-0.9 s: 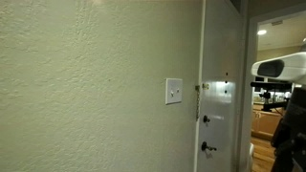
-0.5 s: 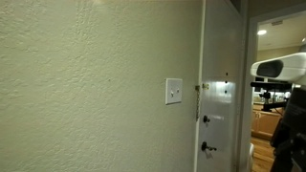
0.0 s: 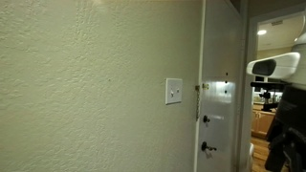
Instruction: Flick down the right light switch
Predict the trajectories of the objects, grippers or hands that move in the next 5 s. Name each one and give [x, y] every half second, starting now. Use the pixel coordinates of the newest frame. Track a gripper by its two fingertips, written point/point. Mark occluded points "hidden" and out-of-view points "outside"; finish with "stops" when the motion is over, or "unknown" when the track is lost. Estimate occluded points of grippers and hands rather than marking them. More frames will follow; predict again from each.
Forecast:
gripper: outside [255, 151]/outside [236, 133]/[233, 152] [221, 121]/[215, 134] [214, 117]/[207, 127] [213, 117]/[207, 127] [210, 108]/[202, 116] [204, 105]/[196, 110] [195, 100]/[190, 102] [189, 90]/[185, 92] [184, 87]/[181, 87]

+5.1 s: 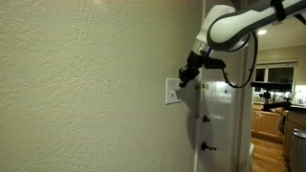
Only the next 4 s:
gripper: [183, 87]/[181, 87] [180, 90]/[180, 90] [179, 88]/[178, 88] [180, 87]/[180, 87] [180, 89]/[179, 89] [180, 93]/[179, 93] [181, 96]/[180, 97] [195, 110]/[189, 113] [210, 125]/[203, 134]

